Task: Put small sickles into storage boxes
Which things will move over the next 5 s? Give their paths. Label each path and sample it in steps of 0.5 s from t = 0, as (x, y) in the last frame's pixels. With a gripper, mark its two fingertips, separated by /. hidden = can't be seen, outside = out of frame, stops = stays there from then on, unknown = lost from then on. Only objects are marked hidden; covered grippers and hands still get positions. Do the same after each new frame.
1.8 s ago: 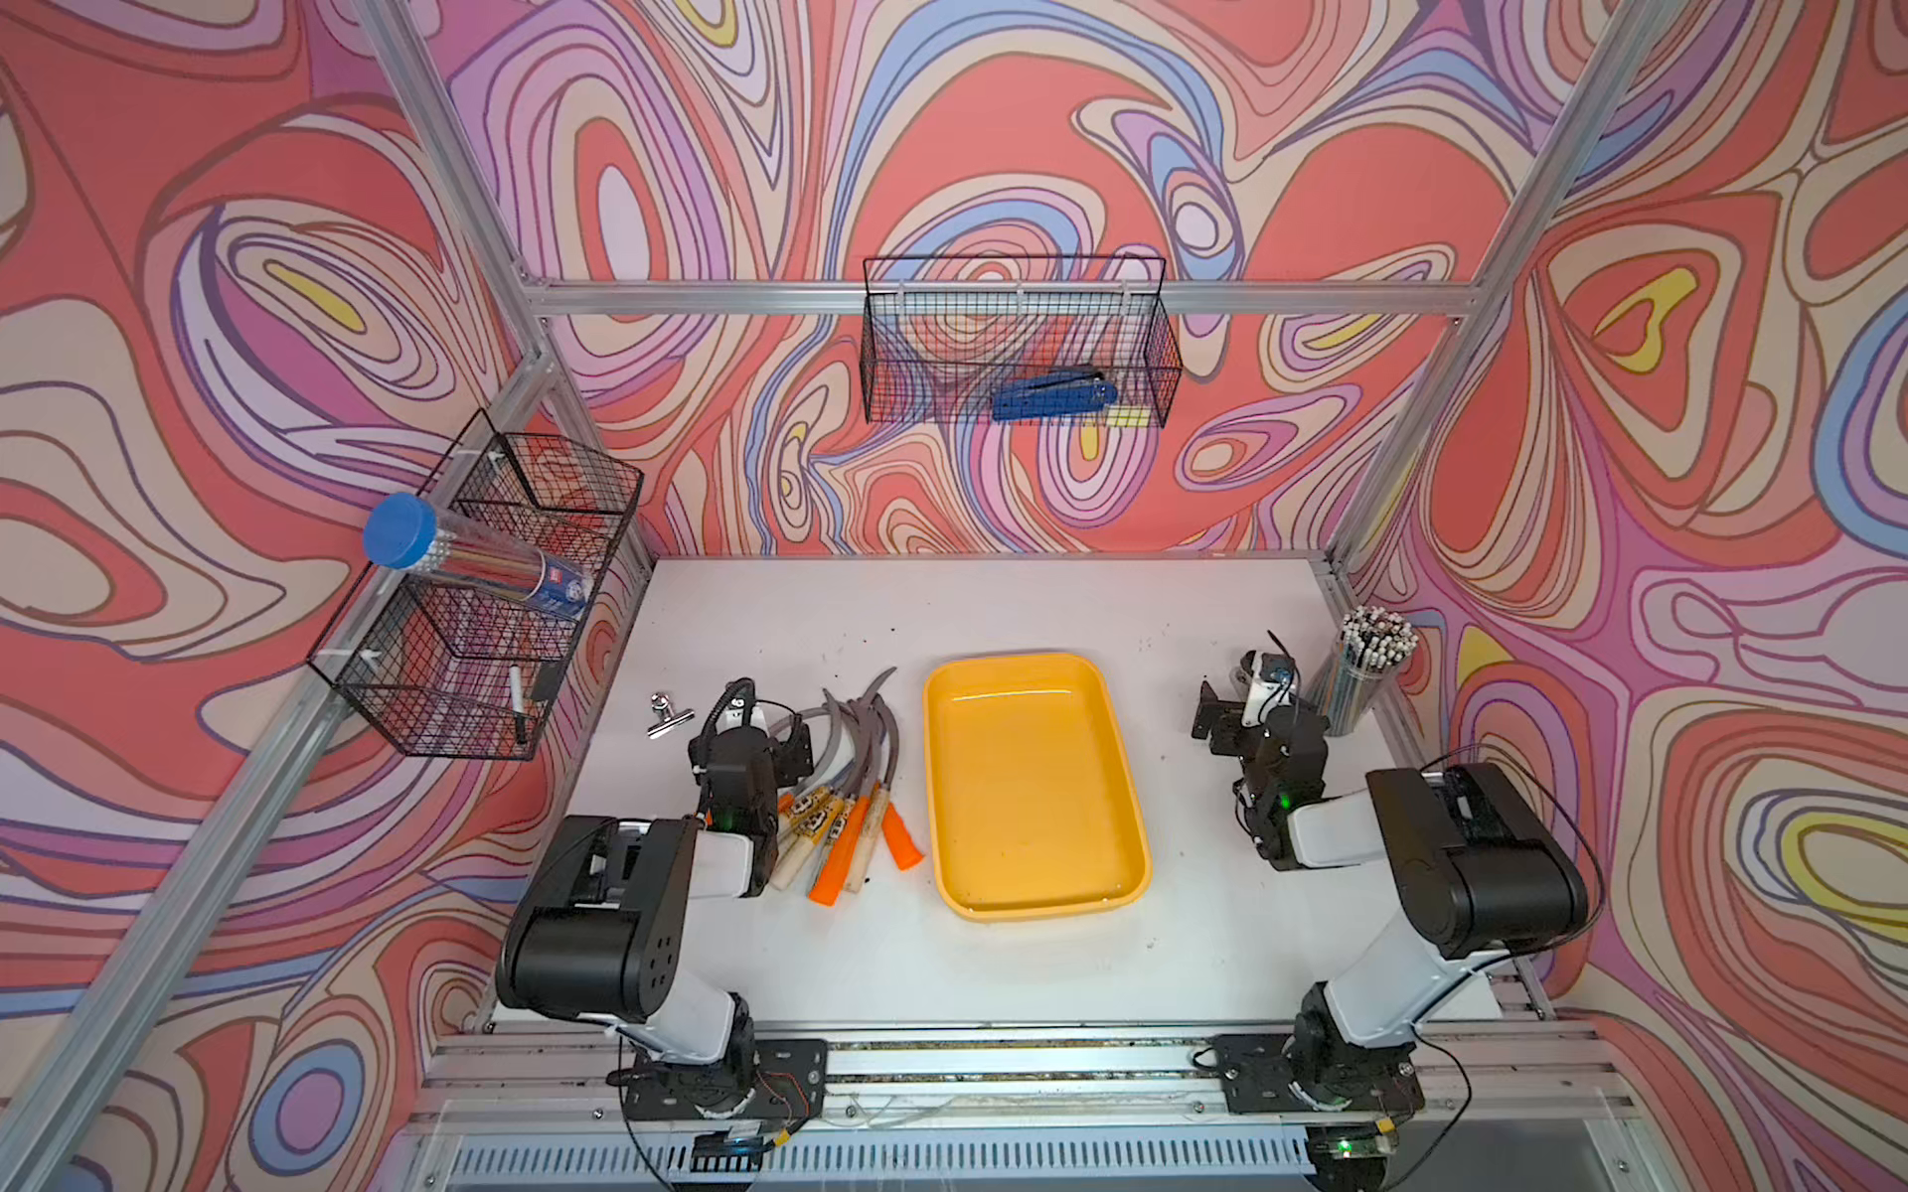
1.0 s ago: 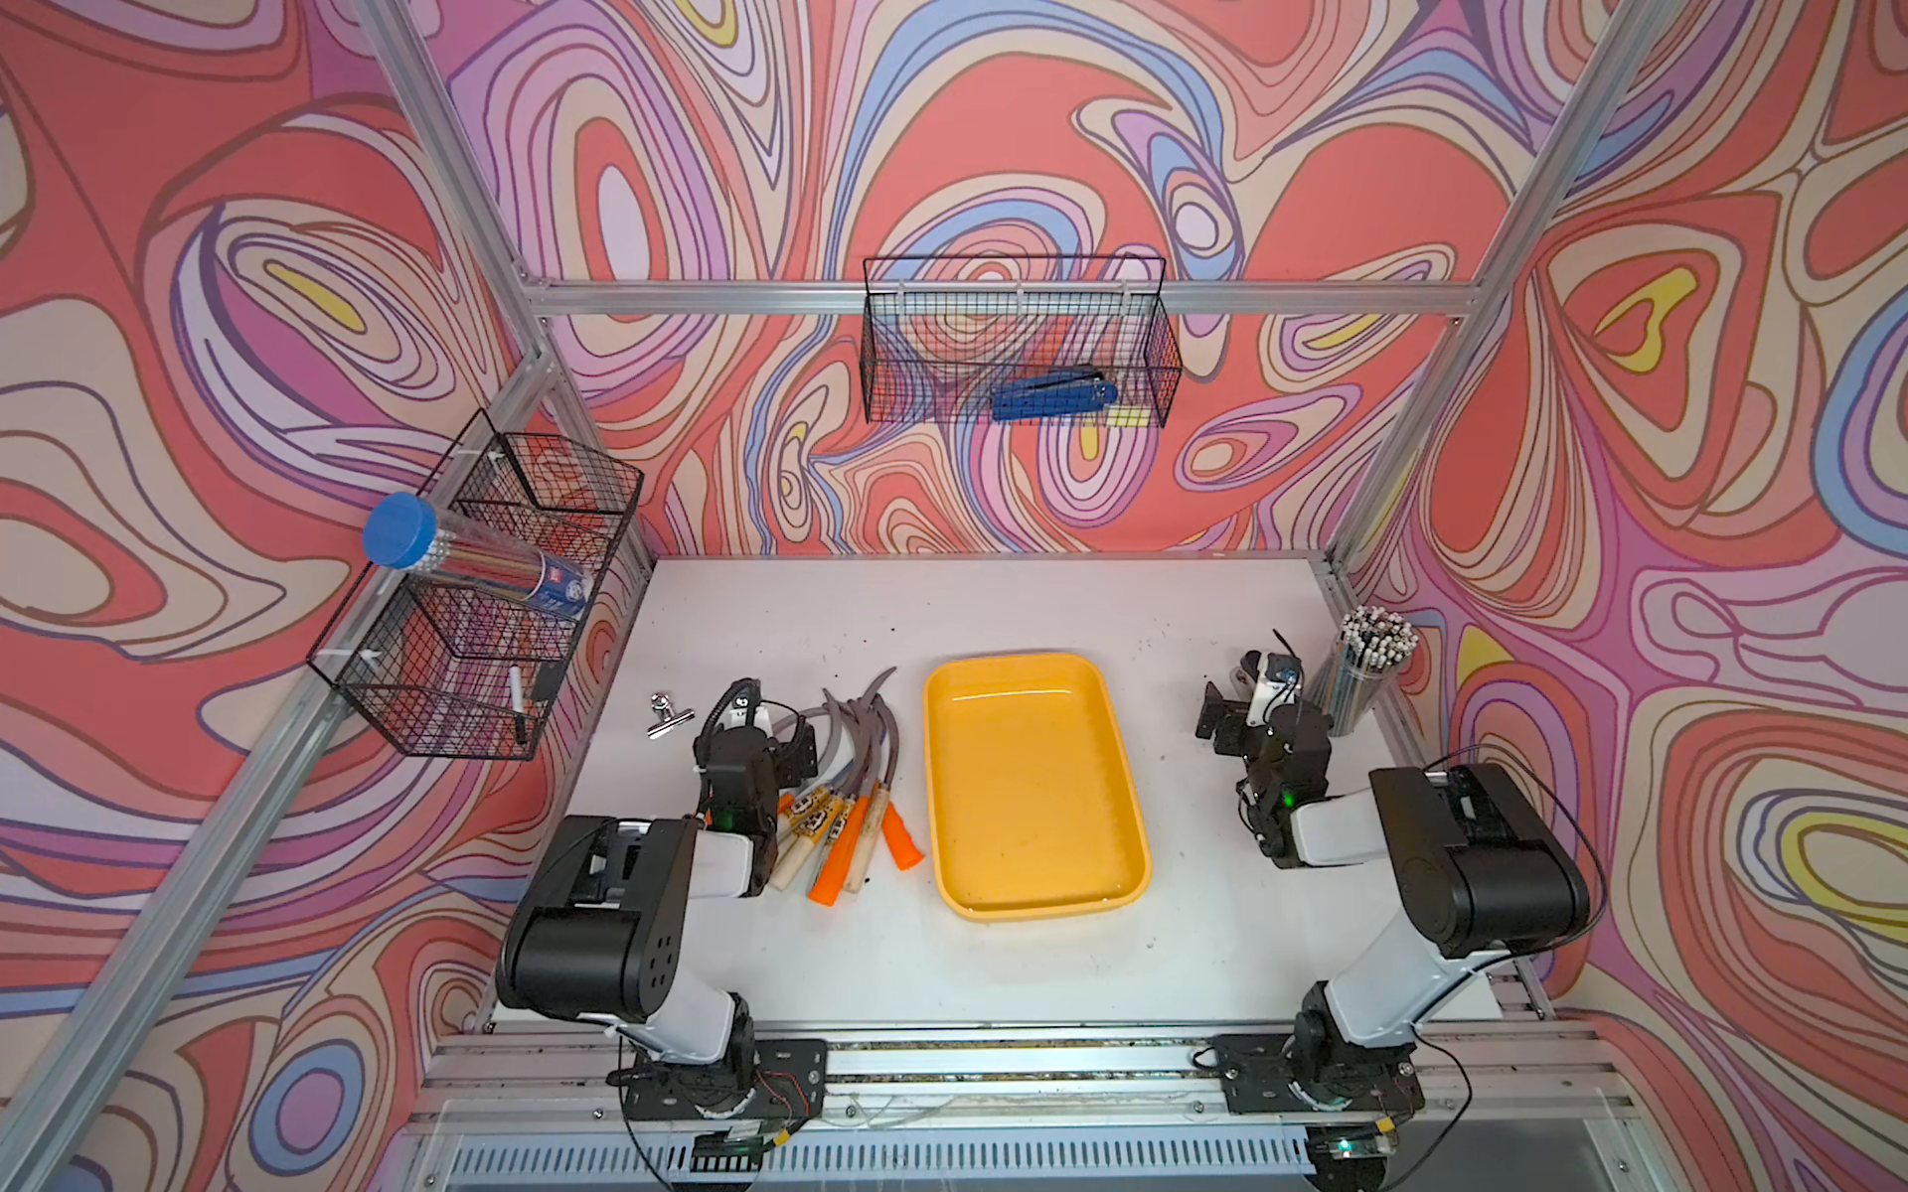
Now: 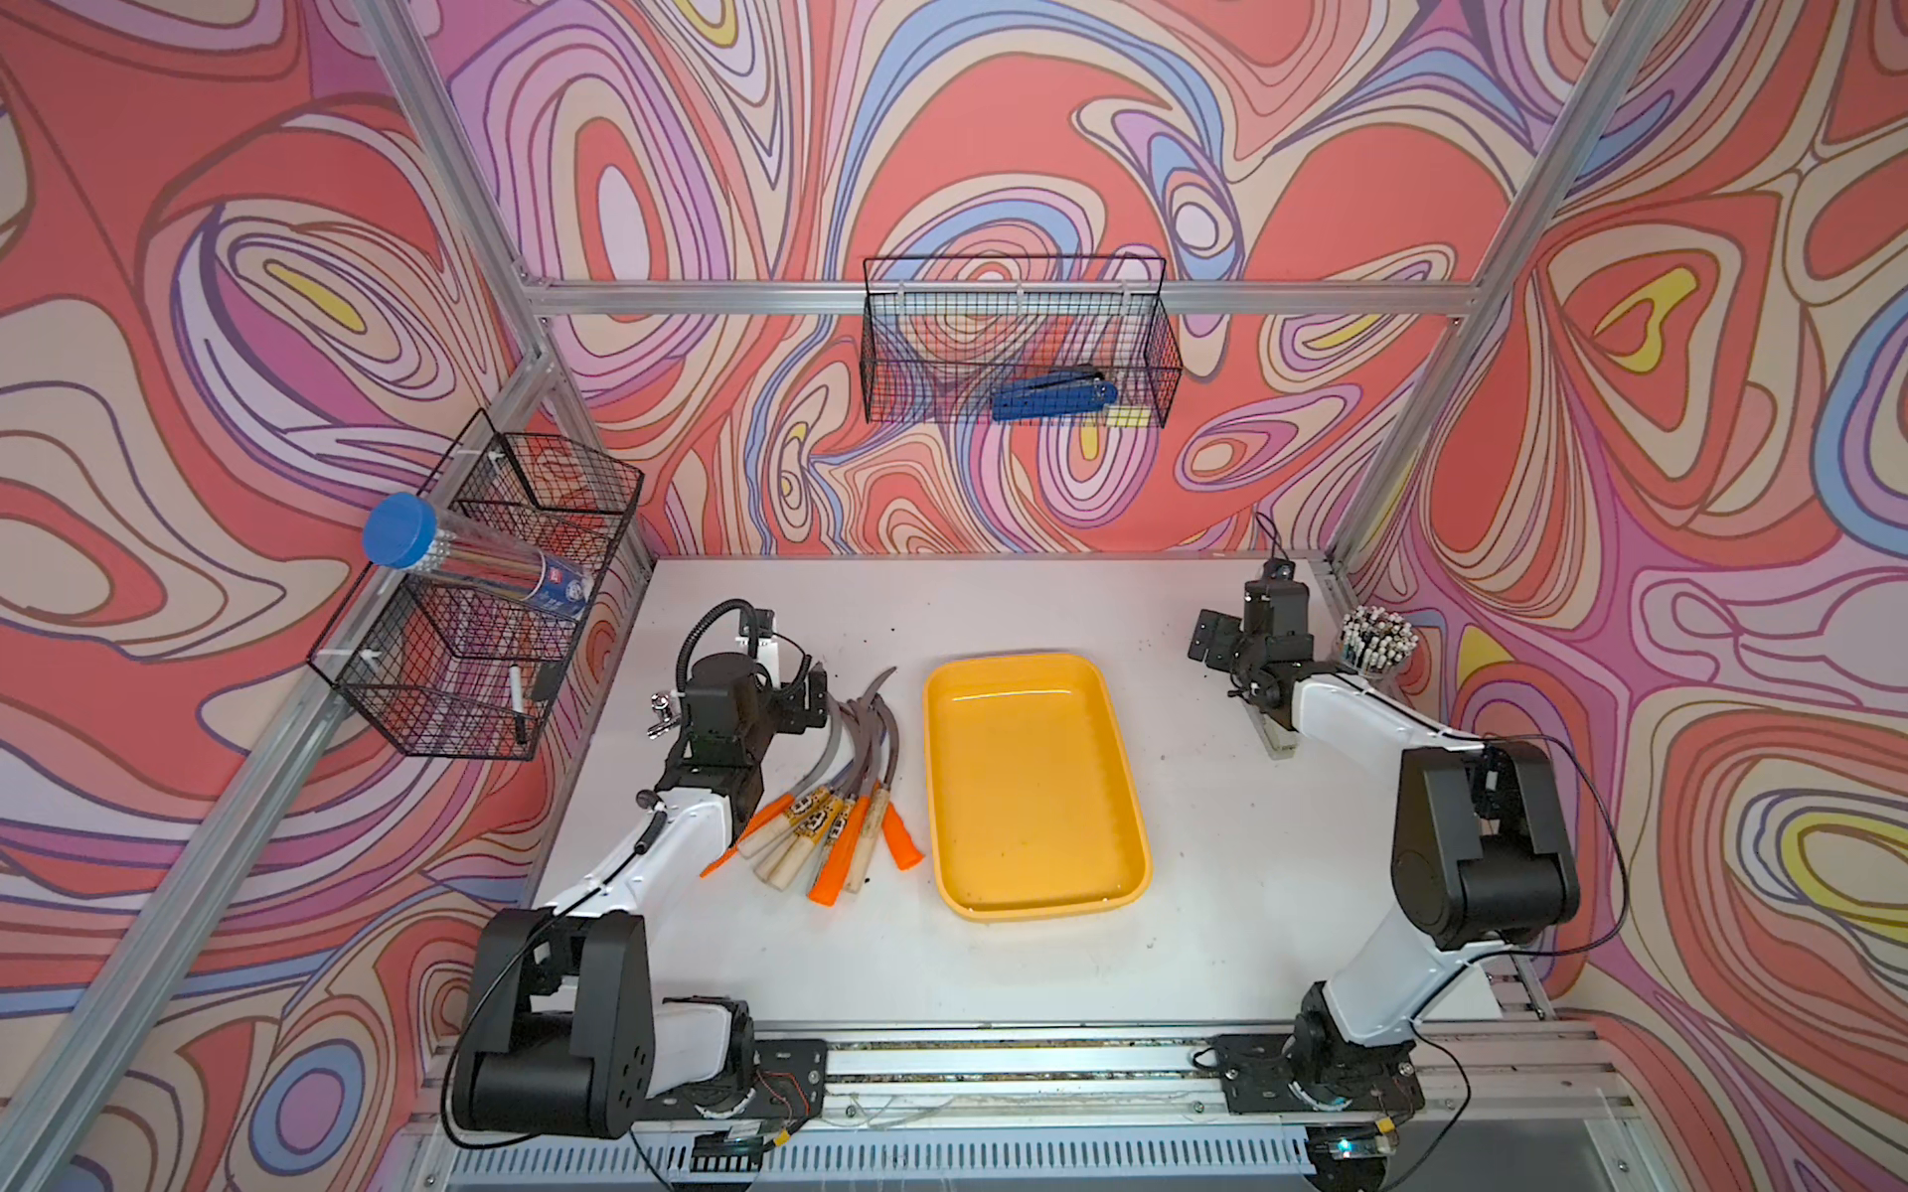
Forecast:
wooden-handled sickle: (877, 793) (877, 793) (877, 793) (877, 793) (877, 793) (877, 793) (877, 793) (874, 793) (872, 786) (873, 763) (887, 750)
orange-handled sickle: (781, 799) (781, 799) (781, 799) (781, 799) (781, 799) (781, 799) (781, 799) (774, 797) (750, 792) (730, 787) (730, 787)
robot's left gripper: (746, 661)/(820, 668) (767, 641)/(843, 652) (769, 699)/(846, 706) (777, 712)/(854, 715) (802, 753)/(878, 758) (806, 804)/(883, 803) (842, 829)/(868, 830) (858, 859)/(884, 860) (867, 851)/(883, 851) (865, 813)/(883, 813) (879, 807)/(897, 808)
robot's right gripper: (1204, 627)/(1273, 645) (1095, 659)/(1165, 657) (1001, 718)/(1070, 695) (970, 752)/(1040, 723) (968, 768)/(1039, 741) (984, 786)/(1055, 767) (993, 787)/(1064, 779) (995, 786)/(1066, 780) (994, 783)/(1066, 777) (988, 776)/(1059, 772) (964, 771)/(1033, 769)

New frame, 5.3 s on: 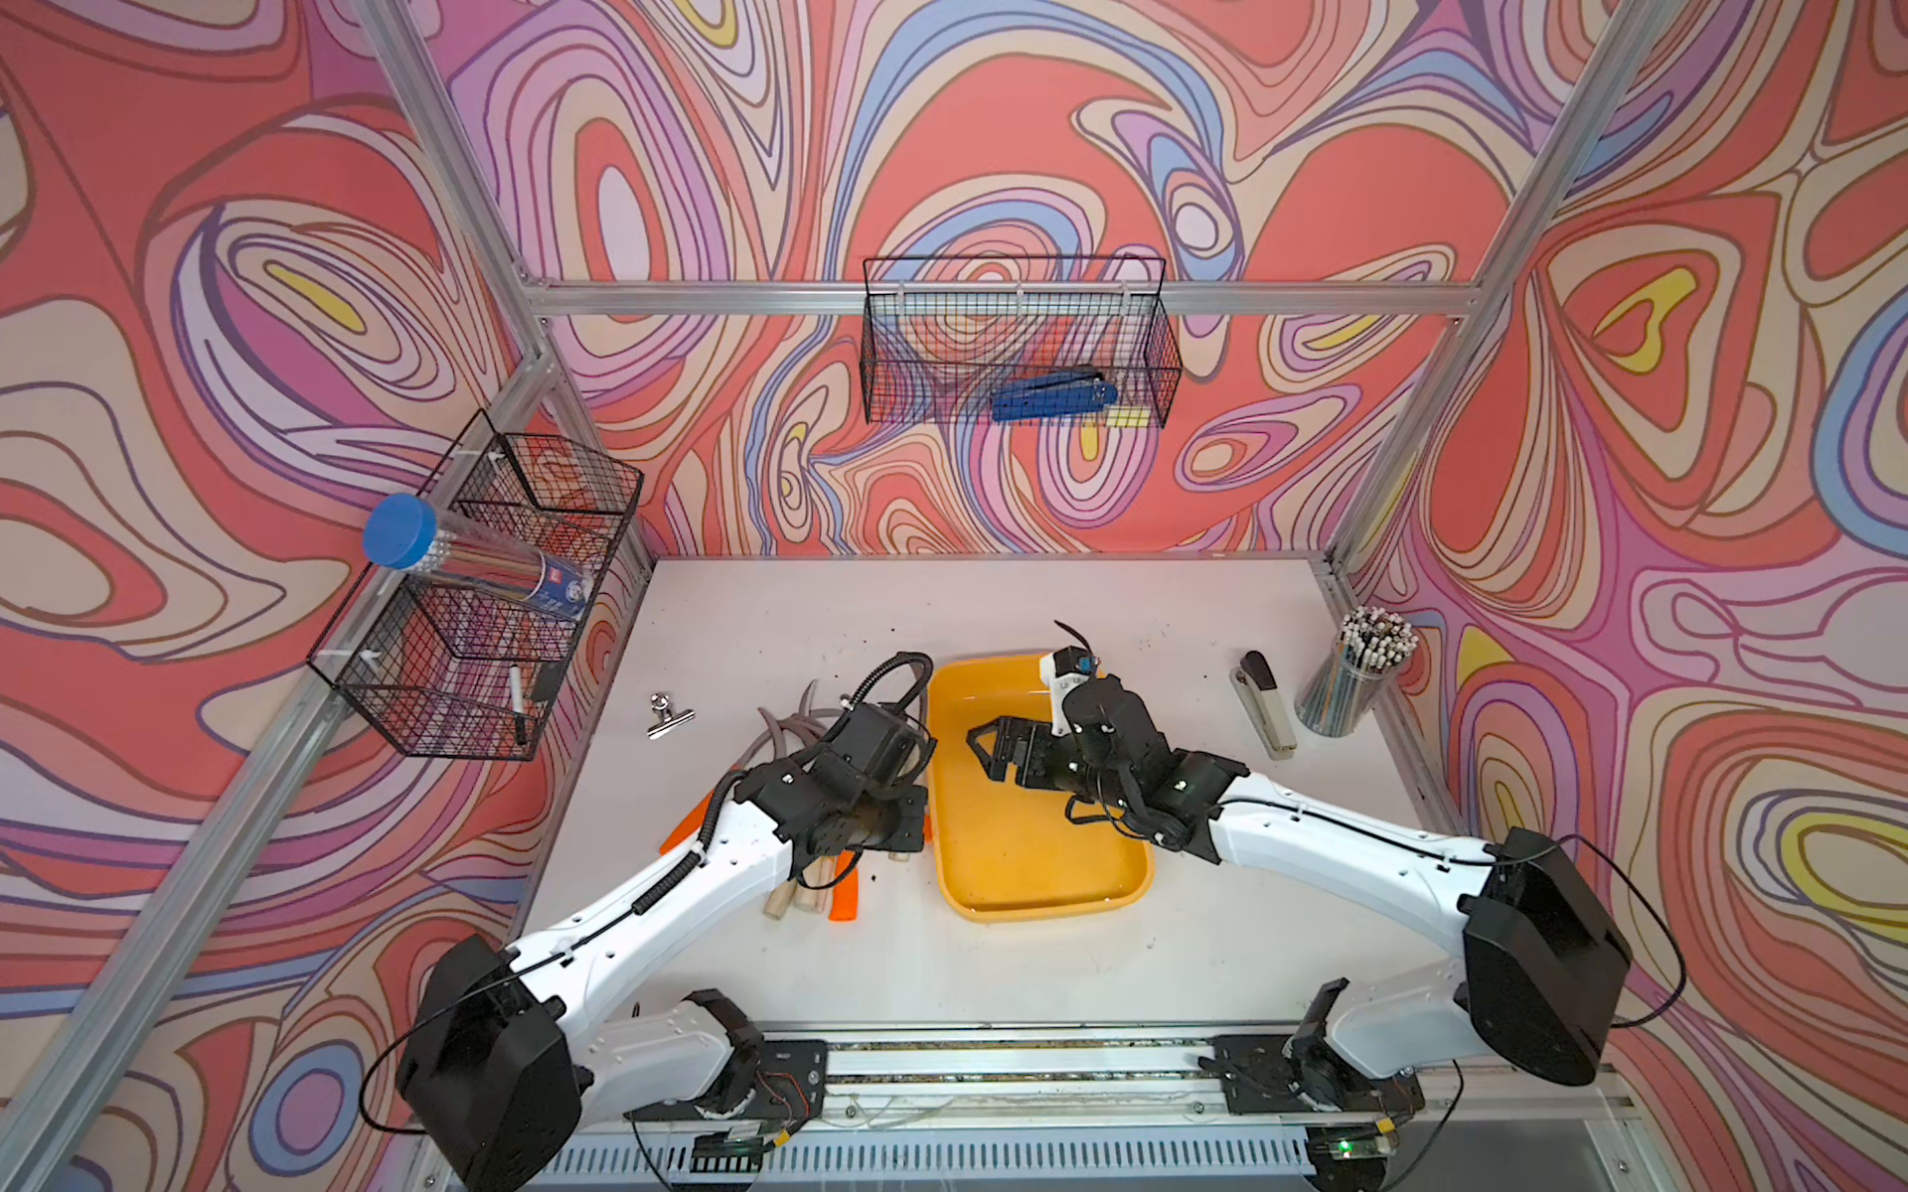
yellow storage tray: (1031, 784) (1031, 784) (1031, 784) (1031, 784) (1031, 784) (1031, 784) (1038, 783) (1069, 780) (1094, 778) stops
wooden-handled sickle: (906, 757) (943, 768) (965, 758) (998, 745) (1004, 787) (991, 814) (1002, 813) (1032, 812) (1055, 811) stops
robot's left gripper: (903, 817)/(920, 819) (941, 829)/(957, 831) (954, 829)/(969, 830) (915, 821)/(982, 828) (882, 817)/(955, 822) (890, 822)/(962, 826) (925, 822)/(993, 824) (974, 824)/(1036, 819) (994, 816)/(1058, 814) (916, 788)/(992, 796) (830, 797)/(909, 796)
robot's right gripper: (969, 737)/(1026, 744) (945, 746)/(978, 753) (939, 750)/(948, 753) (985, 715)/(994, 719) (985, 774)/(995, 777) (958, 803)/(984, 809) (980, 773)/(1038, 776) (1055, 770)/(1122, 780) (1088, 759)/(1157, 772) (1033, 769)/(1101, 767) (979, 781)/(1043, 769)

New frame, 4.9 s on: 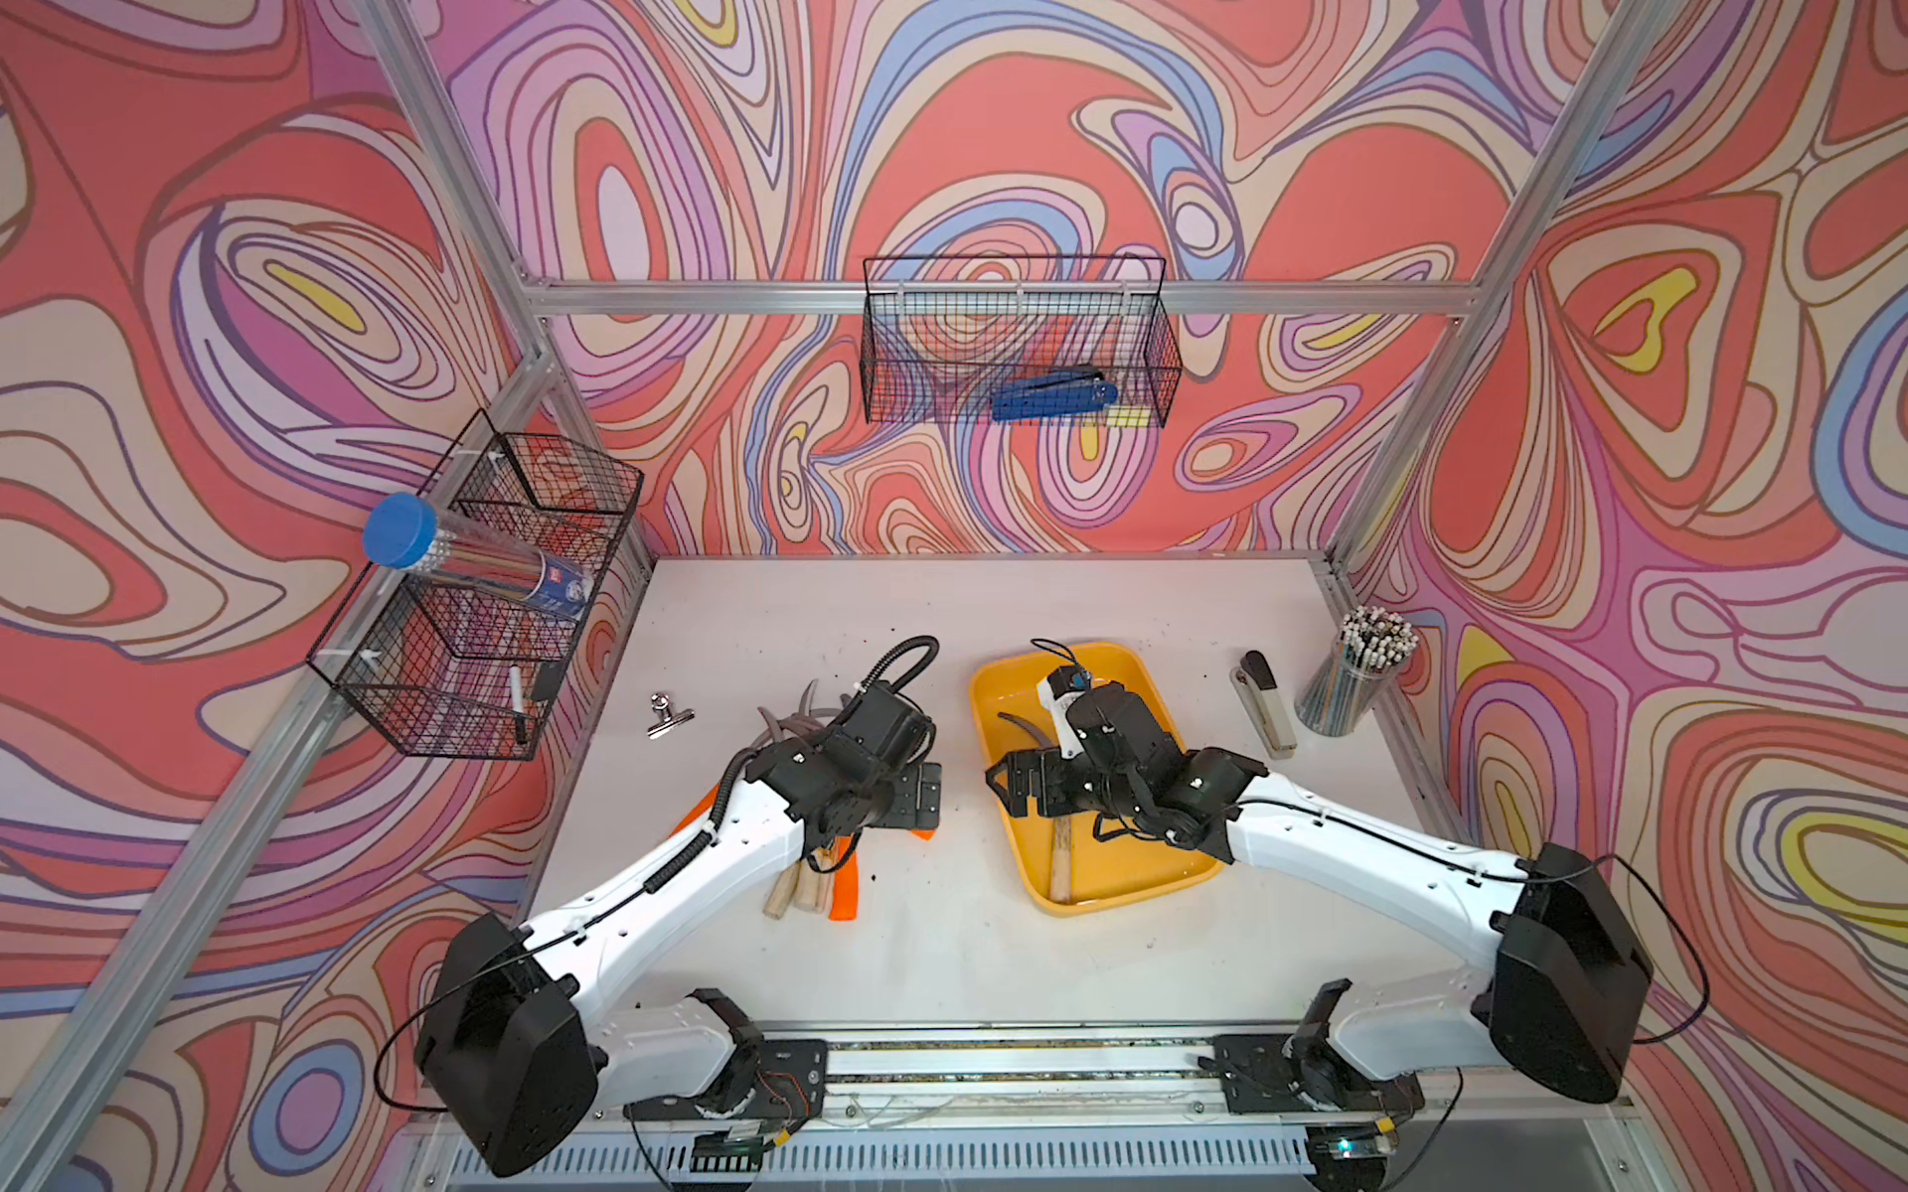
wooden-handled sickle with label: (787, 796) (787, 796) (787, 796) (791, 794) (802, 791) (813, 789) (842, 783) (903, 777) (938, 761) (950, 749) (967, 734)
orange-handled sickle: (730, 787) (730, 787) (730, 787) (728, 795) (723, 816) (718, 837) stops
robot's left gripper: (851, 789)/(930, 793) (787, 831)/(841, 820) (787, 866)/(826, 856) (795, 870)/(823, 861) (794, 864)/(813, 859) (807, 829)/(826, 825) (849, 819)/(867, 817) (897, 821)/(913, 820) (930, 813)/(944, 814) (940, 822)/(953, 824) (903, 793)/(968, 801)
robot's right gripper: (989, 776)/(1055, 767) (952, 798)/(1015, 781) (938, 813)/(1000, 795) (936, 811)/(999, 794) (938, 808)/(1001, 791) (939, 805)/(1003, 788) (936, 785)/(995, 776) (936, 778)/(983, 780) (925, 782)/(960, 787) (927, 774)/(937, 777) (949, 735)/(961, 738)

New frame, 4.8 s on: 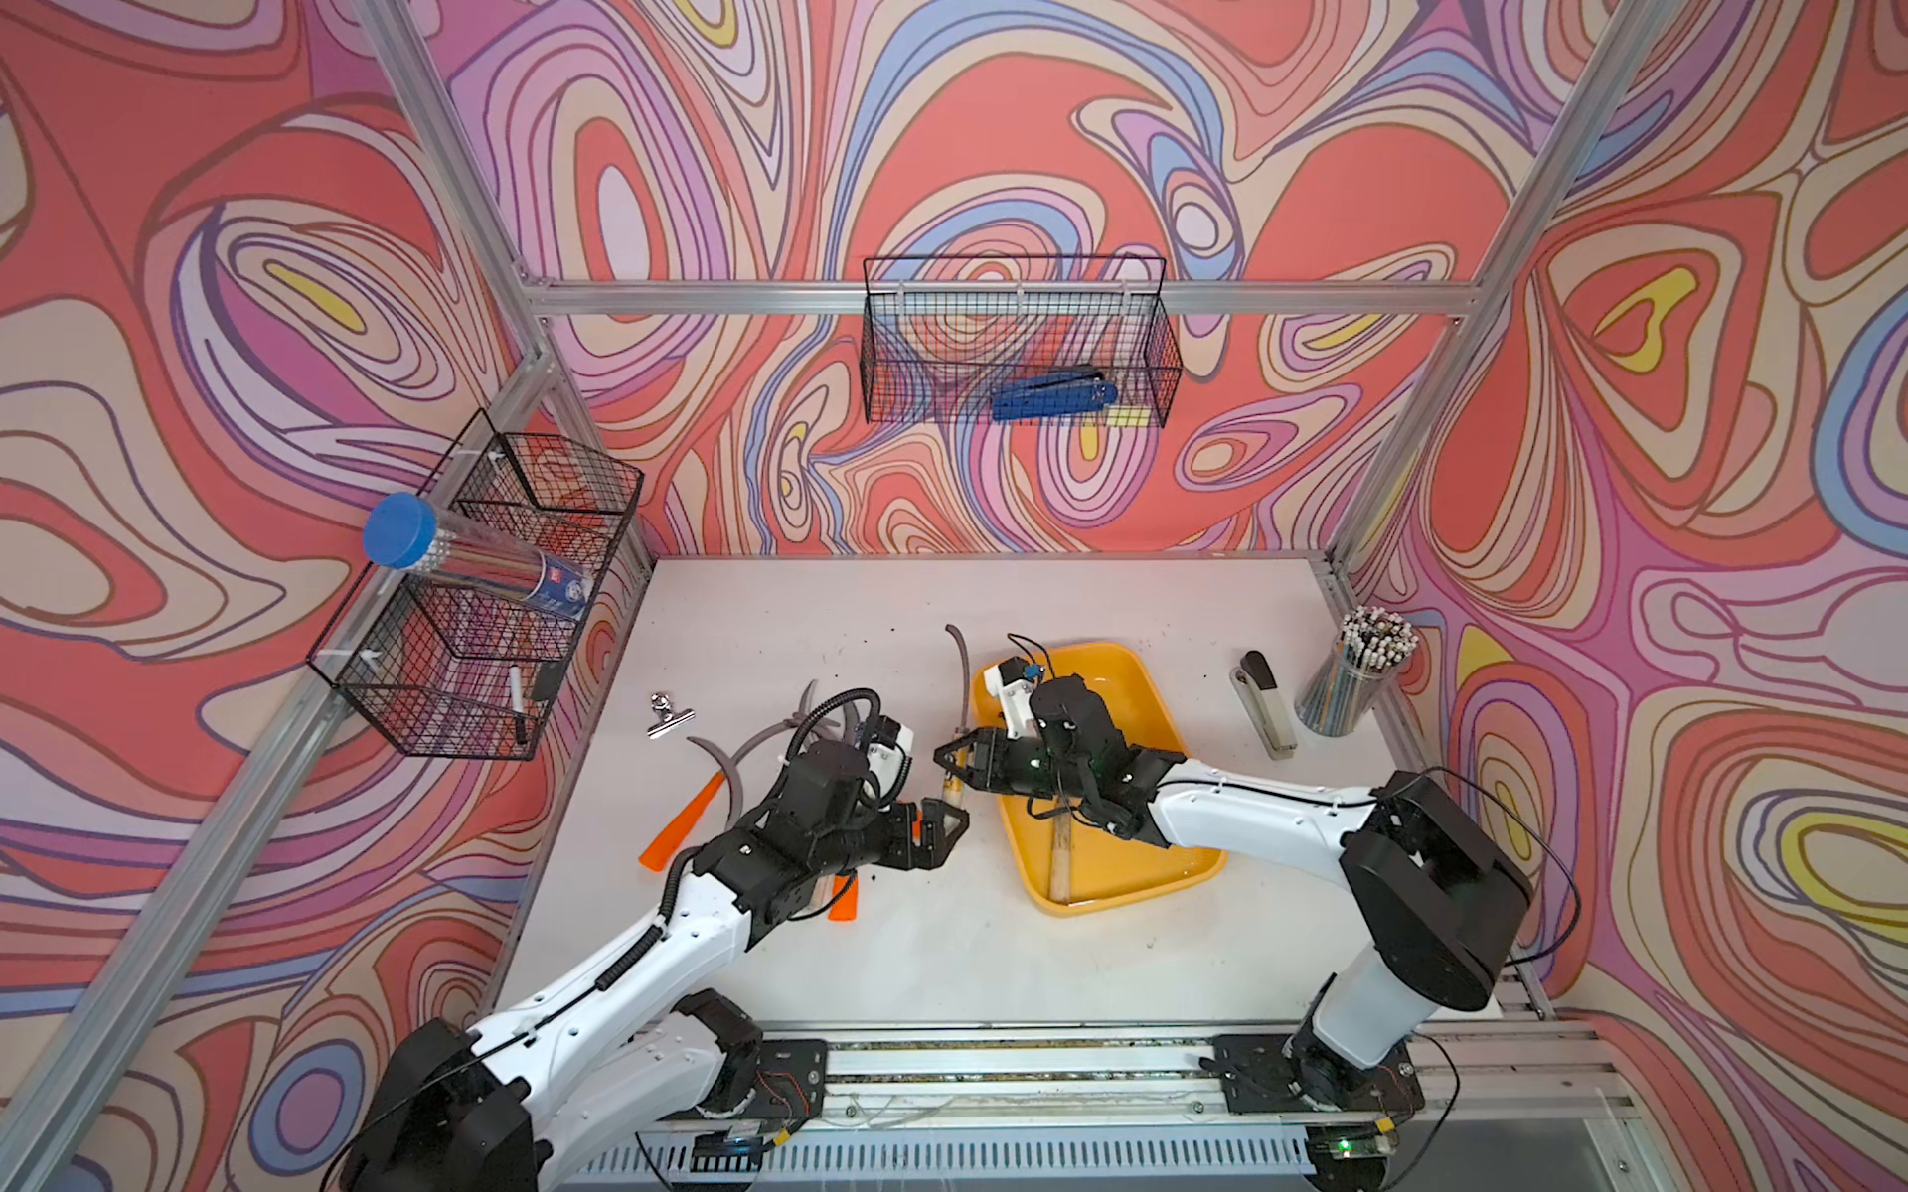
wooden-handled sickle with label: (960, 736) (978, 730) (1026, 757) (1042, 777) (1057, 793) (1068, 796) stops
robot's left gripper: (917, 815)/(967, 822) (878, 782)/(951, 783) (882, 795)/(955, 793) (892, 796)/(964, 794) (898, 801)/(968, 798) (900, 805)/(971, 802) (879, 805)/(952, 803) (847, 819)/(909, 817) (818, 859)/(846, 853) (828, 879)/(858, 874) (840, 886)/(869, 882)
robot's right gripper: (935, 756)/(947, 758) (960, 741)/(973, 741) (1007, 771)/(1019, 770) (1024, 803)/(1036, 801) (1038, 806)/(1051, 806) (1041, 800)/(1062, 800) (1038, 772)/(1096, 769) (1013, 782)/(1072, 774) (995, 789)/(1054, 781) stops

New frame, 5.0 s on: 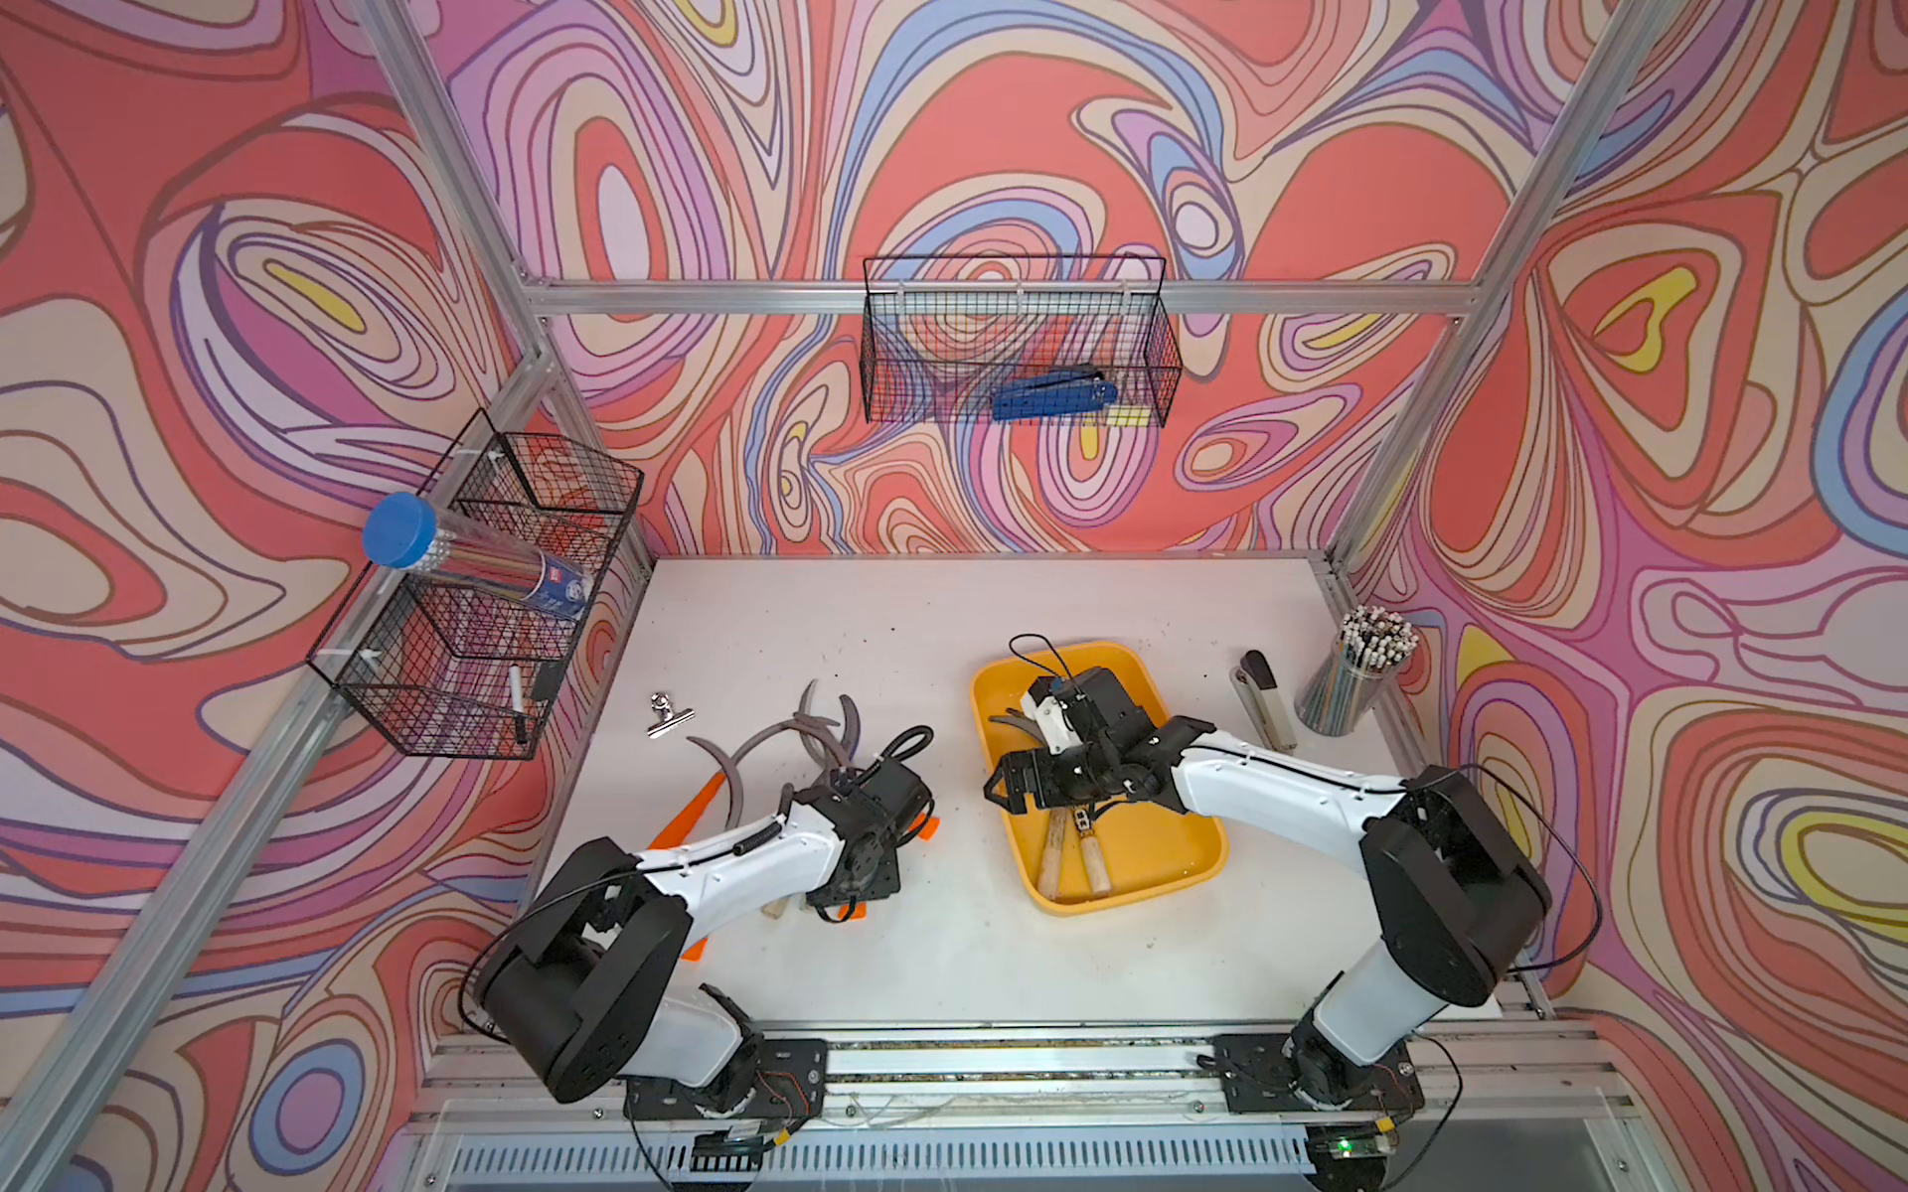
orange-handled sickle: (859, 778) (859, 778) (864, 775) (869, 772) (873, 769) (879, 768) (884, 767) (888, 766) stops
robot's left gripper: (840, 886)/(869, 882) (852, 865)/(869, 864) (850, 870)/(877, 869) (856, 871)/(894, 868) (878, 863)/(900, 860) (894, 860)/(912, 858) (875, 875)/(893, 875) (867, 869)/(903, 868) (861, 880)/(900, 881) stops

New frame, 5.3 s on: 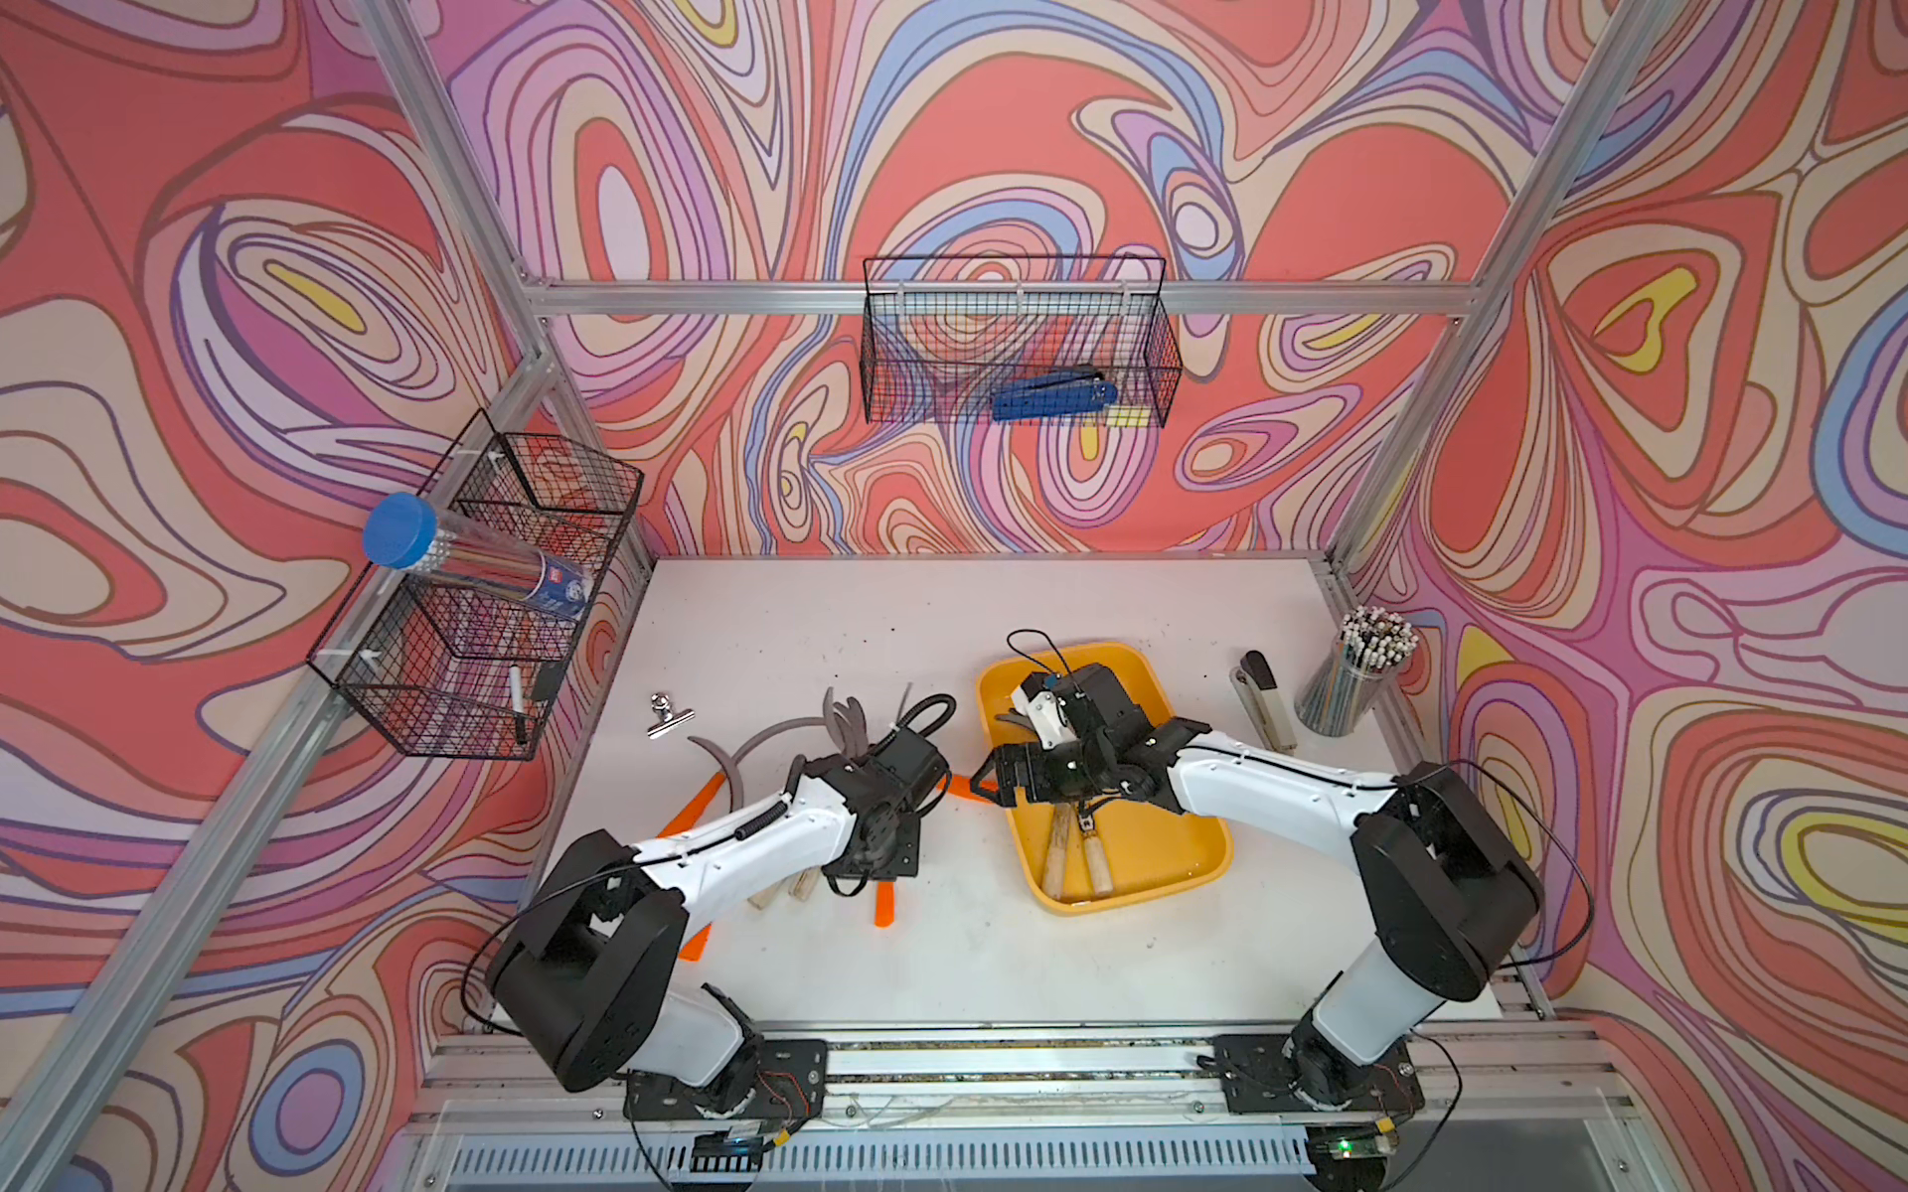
robot's left gripper: (875, 863)/(884, 864) (855, 869)/(905, 872) (871, 887)/(918, 886) (870, 887)/(900, 889) (875, 885)/(894, 886) (872, 881)/(895, 882) (879, 835)/(908, 840) (876, 847)/(903, 852) (881, 846)/(896, 848) (886, 825)/(902, 827) (889, 819)/(905, 821)

